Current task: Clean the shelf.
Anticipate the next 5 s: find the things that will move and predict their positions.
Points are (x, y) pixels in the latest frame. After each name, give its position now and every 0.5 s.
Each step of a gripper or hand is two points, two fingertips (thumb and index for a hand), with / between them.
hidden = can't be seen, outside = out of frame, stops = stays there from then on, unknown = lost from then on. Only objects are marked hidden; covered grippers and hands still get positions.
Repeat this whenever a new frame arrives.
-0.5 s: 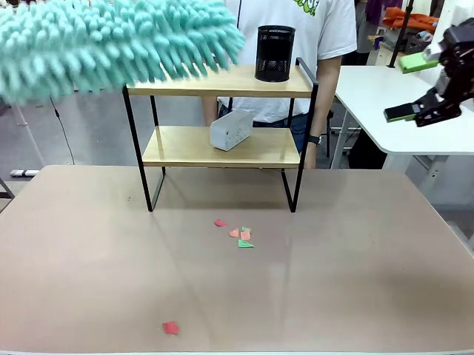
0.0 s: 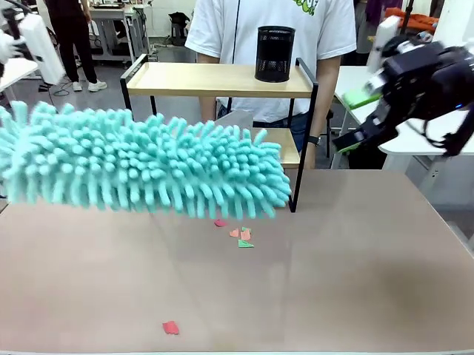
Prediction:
teal microfiber duster: (127, 159) (144, 171) (160, 183) (174, 193) (175, 194) (176, 196) (176, 197) (196, 184) (296, 112) (396, 41) (425, 83)
hand on the right: (305, 171)/(309, 181) outside outside outside outside outside outside outside outside (304, 166)/(308, 177) (307, 157)/(307, 166)
robot's left gripper: outside outside outside outside/(6, 186) outside/(2, 188) outside outside outside/(16, 199) outside outside (55, 65)/(67, 109)
robot's right gripper: (338, 144)/(350, 98) (288, 177)/(292, 137) (258, 179)/(262, 136) (238, 219)/(239, 180) (234, 213)/(235, 192) (235, 215)/(236, 192) (234, 210)/(234, 203) (234, 210)/(235, 204) (266, 189)/(269, 181) (435, 67)/(444, 55) outside

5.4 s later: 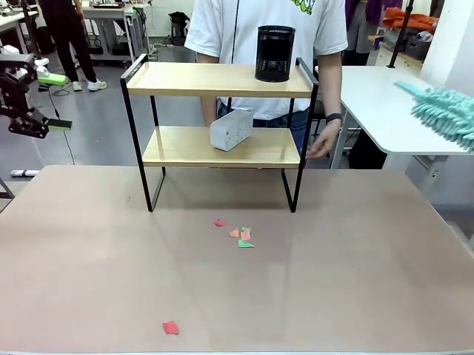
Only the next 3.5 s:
teal microfiber duster: (448, 118) (439, 128) (433, 134) (430, 132) (410, 107) (356, 30) (323, 23) (291, 16)
hand on the right: (309, 150)/(307, 158) (362, 120)/(354, 131) (393, 101)/(382, 115) (390, 100)/(379, 113) (373, 91)/(361, 104) (335, 72)/(324, 83) outside outside
robot's left gripper: (70, 87)/(77, 127) (65, 79)/(72, 120) stops
robot's right gripper: outside (456, 150)/(459, 143) (452, 151)/(455, 144) (449, 164)/(464, 130) (458, 158)/outside (473, 111)/outside (318, 162)/(326, 107) (339, 140)/(354, 80)

